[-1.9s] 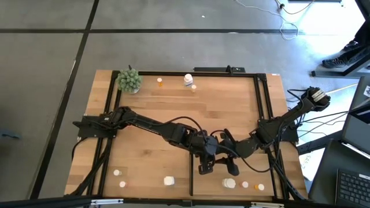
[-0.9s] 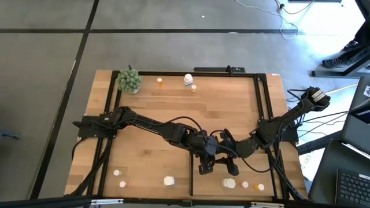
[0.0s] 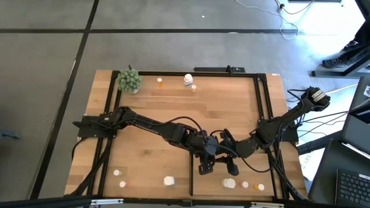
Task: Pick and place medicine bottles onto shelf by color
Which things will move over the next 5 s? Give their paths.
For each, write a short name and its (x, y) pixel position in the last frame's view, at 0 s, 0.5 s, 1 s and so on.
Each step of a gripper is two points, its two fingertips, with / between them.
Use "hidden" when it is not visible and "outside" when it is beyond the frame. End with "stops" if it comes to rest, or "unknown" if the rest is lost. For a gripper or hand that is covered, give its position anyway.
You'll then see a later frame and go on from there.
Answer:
small white-capped pill bottle: hidden hidden hidden hidden hidden hidden (211, 155) (213, 165) (212, 170) (210, 167) (207, 163)
robot's left gripper: (213, 155)/(214, 159) (213, 154)/(214, 160) (213, 153)/(214, 160) (214, 153)/(215, 160) (214, 153)/(215, 159) (218, 150)/(218, 156) (214, 148)/(214, 155) (203, 138)/(203, 145) (200, 140)/(201, 147) (203, 147)/(203, 154) (203, 153)/(202, 160)
robot's right gripper: (211, 161)/(211, 156) (211, 161)/(211, 156) (211, 160)/(210, 156) (211, 160)/(210, 155) (211, 160)/(210, 155) (211, 159)/(210, 154) (210, 159)/(210, 154) (212, 169)/(210, 164) (213, 176)/(209, 171) (208, 168)/(205, 164) (207, 167)/(204, 163)

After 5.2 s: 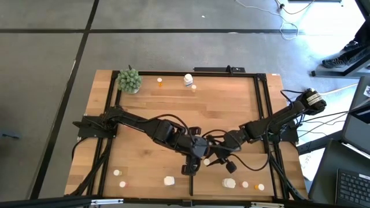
robot's left gripper: (203, 153)/(203, 160) (204, 153)/(203, 160) (203, 153)/(203, 160) (203, 151)/(203, 158) (201, 148)/(201, 155) (202, 146)/(202, 152) (202, 142)/(203, 148) stops

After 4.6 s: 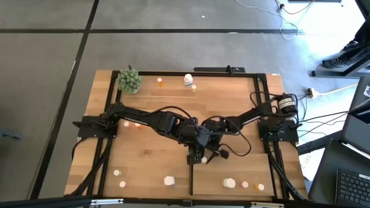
robot's left gripper: (202, 142)/(203, 148) (202, 142)/(203, 148) (201, 141)/(201, 148) (197, 139)/(197, 146) (204, 142)/(204, 149) (208, 145)/(208, 151) (209, 152)/(209, 158) (209, 152)/(209, 158) (206, 152)/(207, 158) (204, 150)/(204, 156) (183, 136)/(184, 143)
robot's right gripper: (206, 164)/(199, 160) (209, 164)/(202, 160) (210, 161)/(203, 156) (219, 145)/(215, 138) (234, 133)/(232, 125) (235, 132)/(234, 124) (235, 132)/(234, 124) (235, 132)/(234, 124) (235, 132)/(234, 124) (234, 138)/(232, 130) (226, 144)/(224, 137)

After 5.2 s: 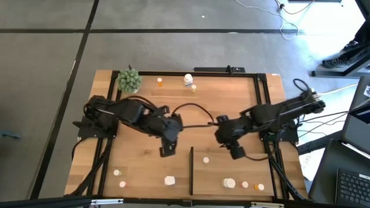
robot's left gripper: (177, 132)/(178, 138) (168, 129)/(169, 136) (168, 129)/(169, 136) (168, 129)/(169, 136) (168, 129)/(168, 136) (168, 129)/(168, 136) (168, 129)/(168, 136) (168, 129)/(168, 136) (168, 129)/(168, 136) (172, 134)/(172, 141) (175, 144)/(174, 152)
robot's right gripper: (220, 147)/(217, 141) (214, 158)/(210, 150) (210, 161)/(206, 151) (208, 164)/(204, 155) (206, 166)/(202, 156) (207, 165)/(203, 156) (206, 164)/(204, 156) (206, 163)/(205, 158) (206, 172)/(204, 167) (210, 182)/(206, 177) (210, 183)/(206, 179)

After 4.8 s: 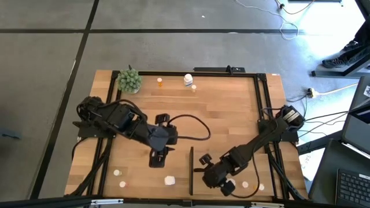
robot's left gripper: (175, 142)/(174, 150) (175, 144)/(174, 151) (175, 144)/(174, 151) (175, 144)/(174, 151) (174, 144)/(174, 151) (172, 142)/(172, 149) (163, 133)/(164, 140) (158, 119)/(159, 126) (162, 102)/(164, 108) (160, 80)/(163, 85) (159, 75)/(162, 80)
robot's right gripper: (210, 182)/(206, 178) (209, 184)/(206, 180) (208, 187)/(204, 182) (209, 187)/(204, 181) (210, 188)/(204, 180) (212, 185)/(206, 177) (213, 168)/(208, 158) (207, 133)/(207, 123) (204, 103)/(207, 96) (198, 95)/(202, 89) (192, 91)/(197, 86)

